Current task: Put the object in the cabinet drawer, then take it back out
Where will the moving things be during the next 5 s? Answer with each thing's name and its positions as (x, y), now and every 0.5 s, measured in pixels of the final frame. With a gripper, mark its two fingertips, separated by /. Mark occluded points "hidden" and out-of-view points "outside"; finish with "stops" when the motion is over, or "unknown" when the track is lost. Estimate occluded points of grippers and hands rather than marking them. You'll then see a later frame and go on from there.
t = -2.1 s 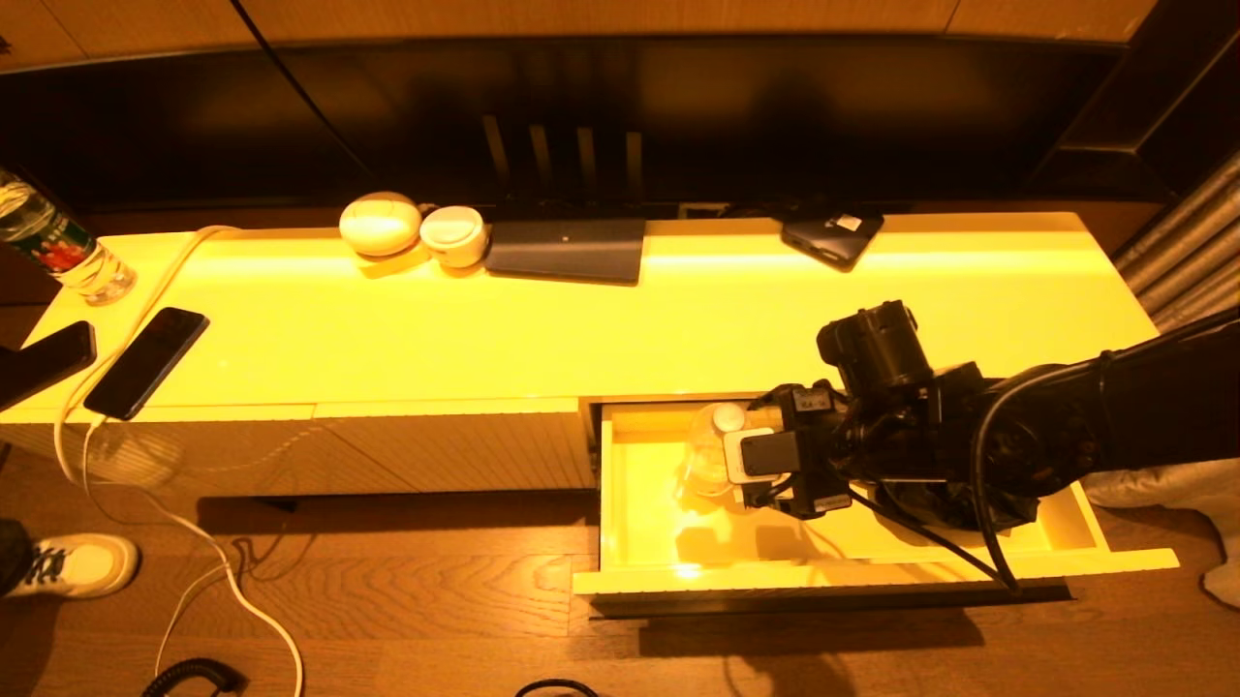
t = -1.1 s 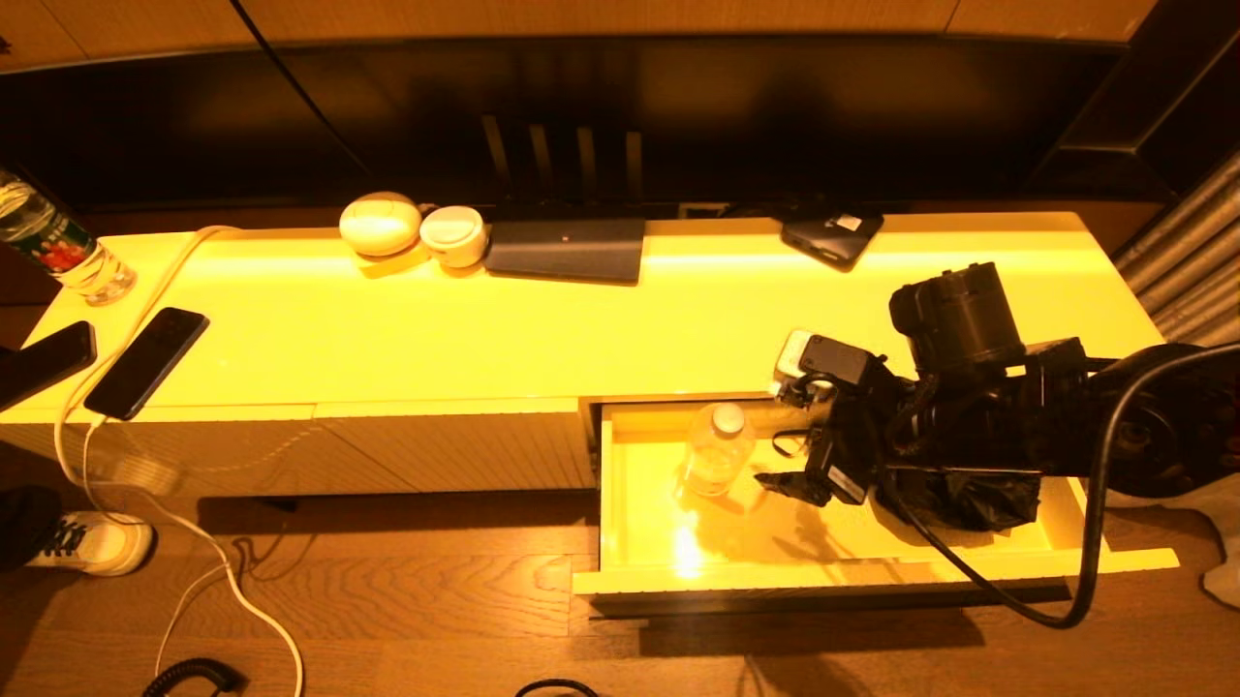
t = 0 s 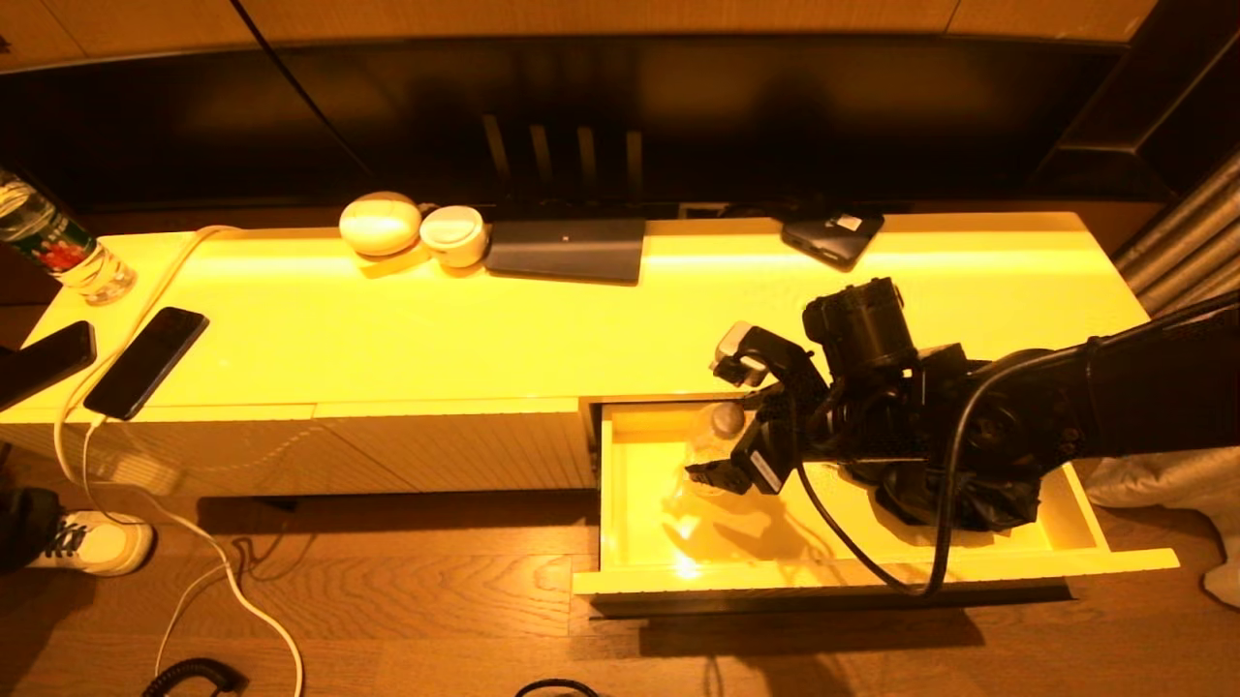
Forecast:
clear plastic bottle with white cap: (715, 455) (712, 459) (709, 463) (707, 467) (731, 466) (784, 461) (833, 461) (804, 469) (765, 469) (748, 472) (749, 481)
robot's right gripper: (688, 471)/(738, 404) (683, 485)/(732, 418) (687, 495)/(735, 426) (696, 480)/(724, 440) (719, 475)/(742, 436) (800, 468)/(814, 424) (870, 480)/(871, 432) (837, 483)/(835, 434) (787, 482)/(788, 434) (766, 487)/(766, 439) (777, 500)/(775, 451)

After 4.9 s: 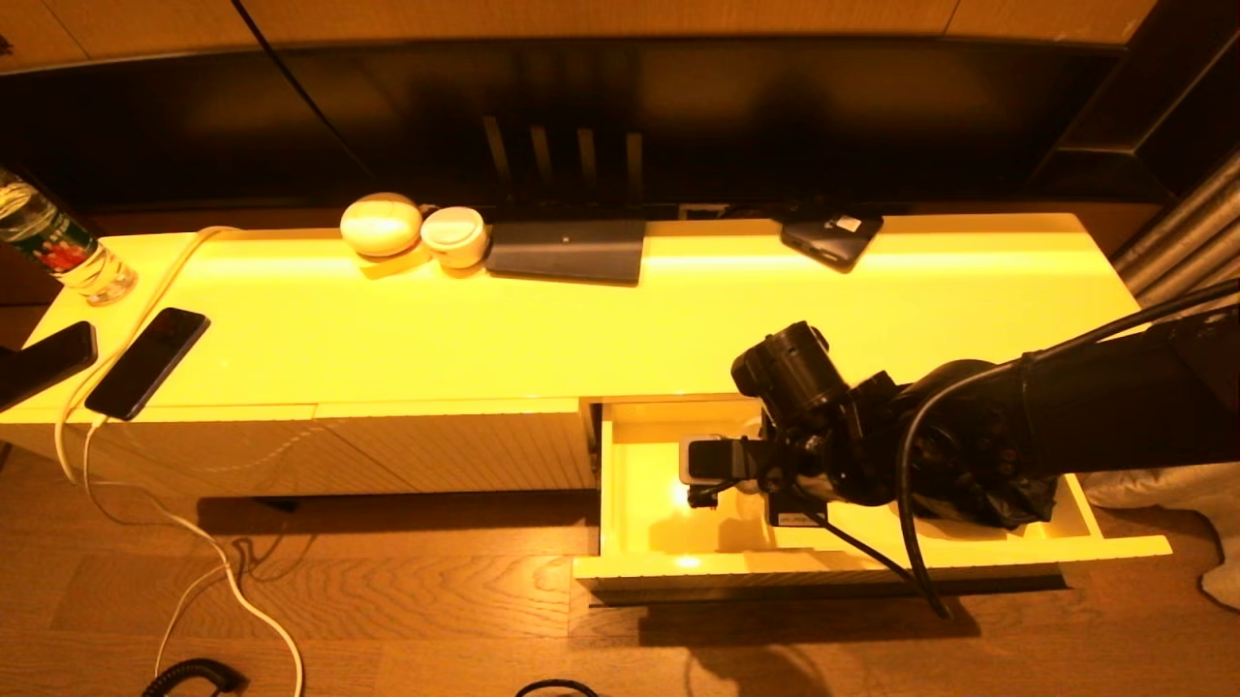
clear plastic bottle with white cap: (738, 474) (778, 498) (810, 516) (830, 536) (811, 494) (800, 489) (789, 518) stops
robot's right gripper: (764, 492)/(764, 444) (803, 536)/(801, 483) (838, 581)/(833, 523) (864, 626)/(854, 563) (877, 590)/(877, 588) (884, 534)/(884, 532) (899, 517)/(899, 514) (964, 551)/(965, 549) outside outside outside

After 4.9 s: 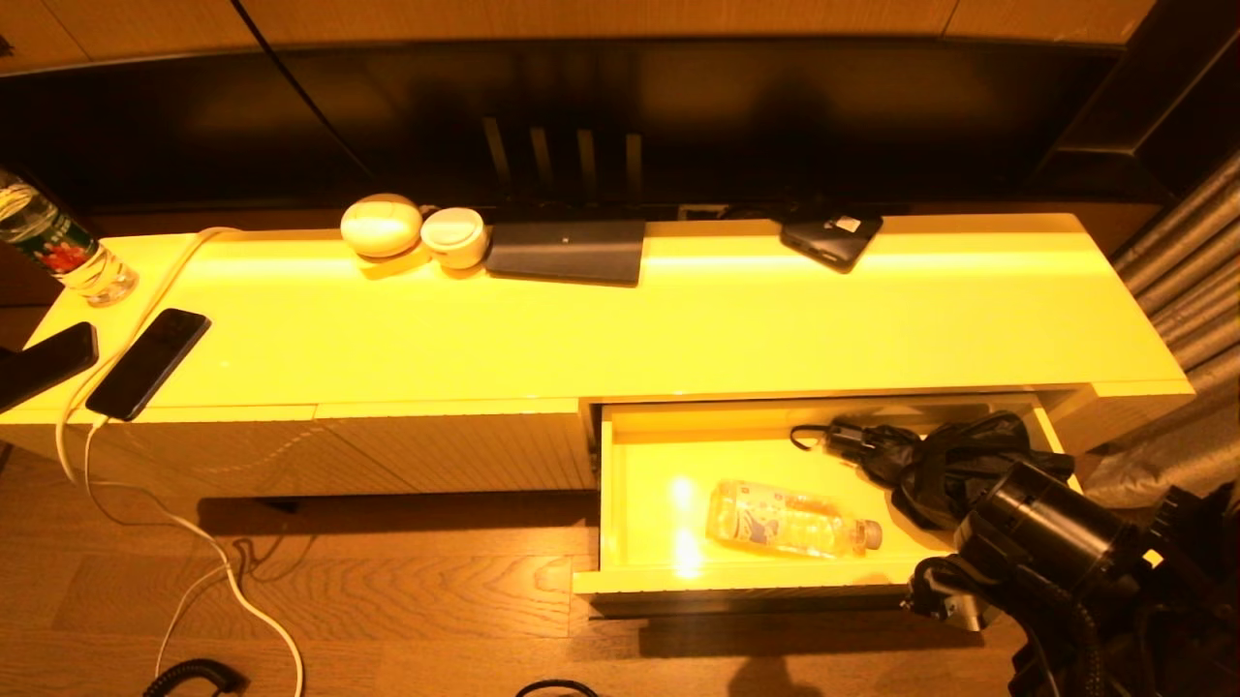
clear plastic bottle with white cap: (789, 521) (789, 521) (789, 521) (788, 517) (785, 504) (782, 482) (779, 442) (776, 409) hidden hidden hidden
cabinet drawer with black handle: (852, 501) (852, 501) (852, 501) (852, 498) (850, 487) (847, 472) (841, 449) (836, 435) (831, 425) stops
black folded umbrella: (959, 472) (959, 472) (959, 472) (958, 468) (954, 456) (948, 437) (937, 407) (929, 386) hidden hidden hidden
robot's right gripper: outside outside outside (902, 666)/(904, 665) (867, 603)/(869, 602) (856, 554)/(858, 553) (843, 491)/(845, 490) (836, 454)/(838, 453) (823, 432)/(825, 432) (822, 418)/(824, 418) (827, 414)/(829, 414)

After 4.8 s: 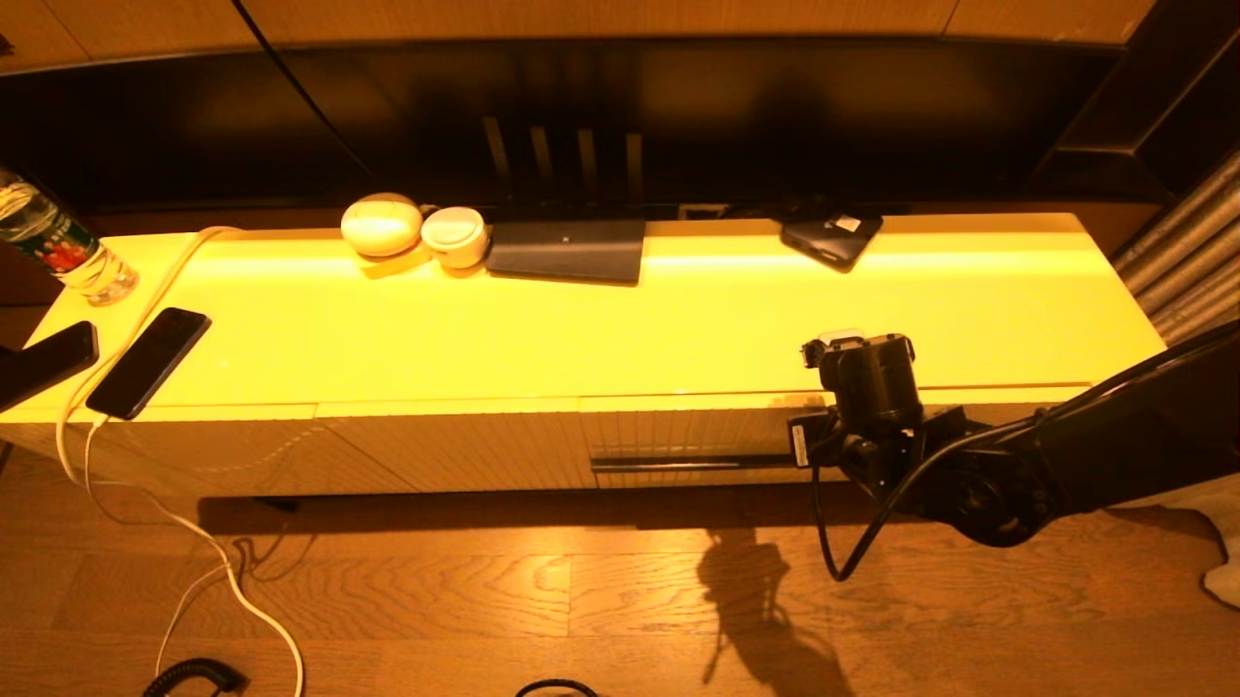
robot's right gripper: (824, 414)/(826, 413) (848, 424)/(850, 423) (978, 507)/(979, 505) (1000, 573)/(1000, 570) (892, 523)/(892, 520) (859, 507)/(859, 505) (853, 522)/(853, 520) (856, 552)/(852, 519) (867, 580)/(854, 510) (859, 575)/(844, 495) (850, 560)/(837, 479)

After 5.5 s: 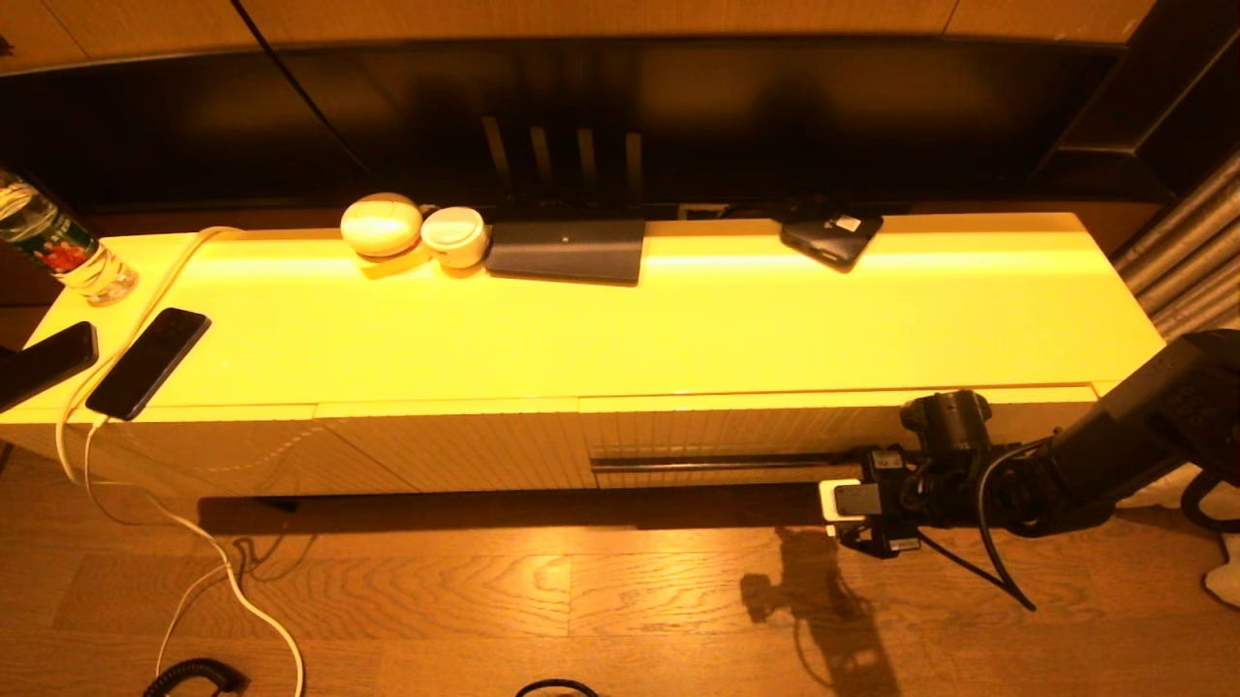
robot's right gripper: (843, 541)/(833, 463) (839, 534)/(830, 457) (839, 542)/(830, 464) (842, 559)/(830, 479) (854, 602)/(836, 516) (862, 597)/(842, 508) (846, 565)/(831, 481) (836, 546)/(824, 467) (836, 538)/(826, 459) (842, 540)/(831, 459) (842, 526)/(833, 448)

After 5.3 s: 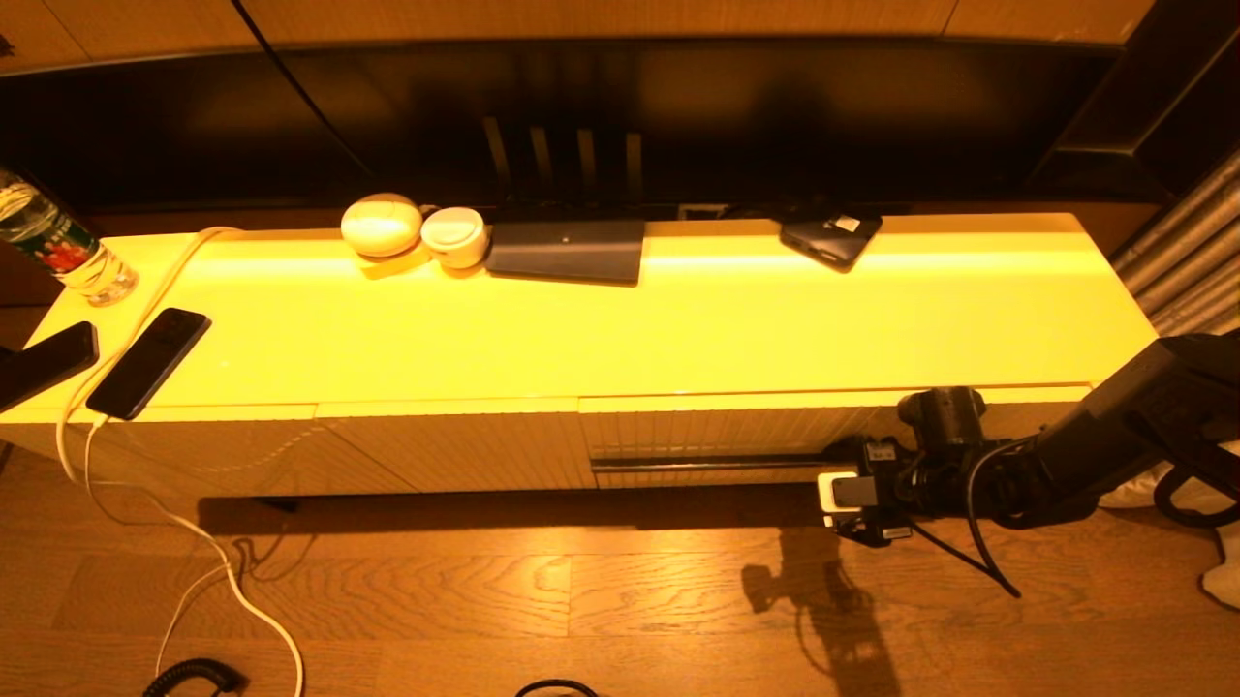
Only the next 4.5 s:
cabinet drawer with black handle: (827, 416) (831, 429) (835, 443) (839, 455) stops
robot's right gripper: (841, 528)/(832, 451) (843, 549)/(832, 471) (849, 592)/(832, 509) (872, 651)/(844, 558) (910, 630)/(883, 529) (1002, 605)/(998, 540) (997, 555)/(998, 553) (903, 493)/(904, 492) (845, 464)/(846, 464) (844, 466)/(846, 466)

